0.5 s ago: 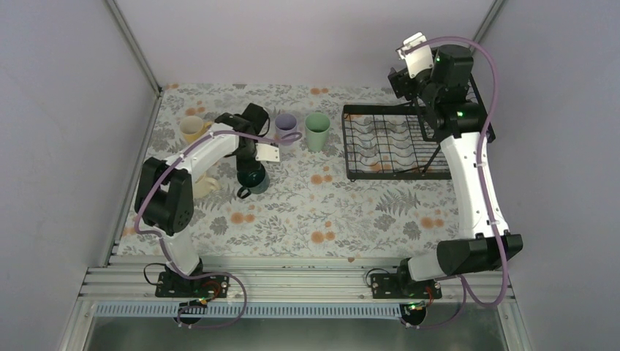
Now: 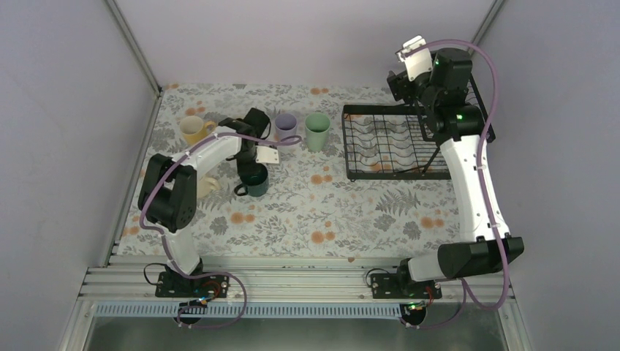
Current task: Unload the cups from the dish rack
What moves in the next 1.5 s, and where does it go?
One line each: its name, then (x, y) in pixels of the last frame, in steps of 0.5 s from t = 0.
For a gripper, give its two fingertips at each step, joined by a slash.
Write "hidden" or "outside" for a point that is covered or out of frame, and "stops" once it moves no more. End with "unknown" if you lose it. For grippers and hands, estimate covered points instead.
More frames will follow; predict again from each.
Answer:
robot's left gripper: (250, 158)/(251, 174) (240, 104)/(256, 134) (221, 143)/(245, 167) (221, 152)/(247, 173)
robot's right gripper: (391, 73)/(423, 55) (361, 107)/(388, 87) (356, 187)/(377, 164) (358, 182)/(381, 160)

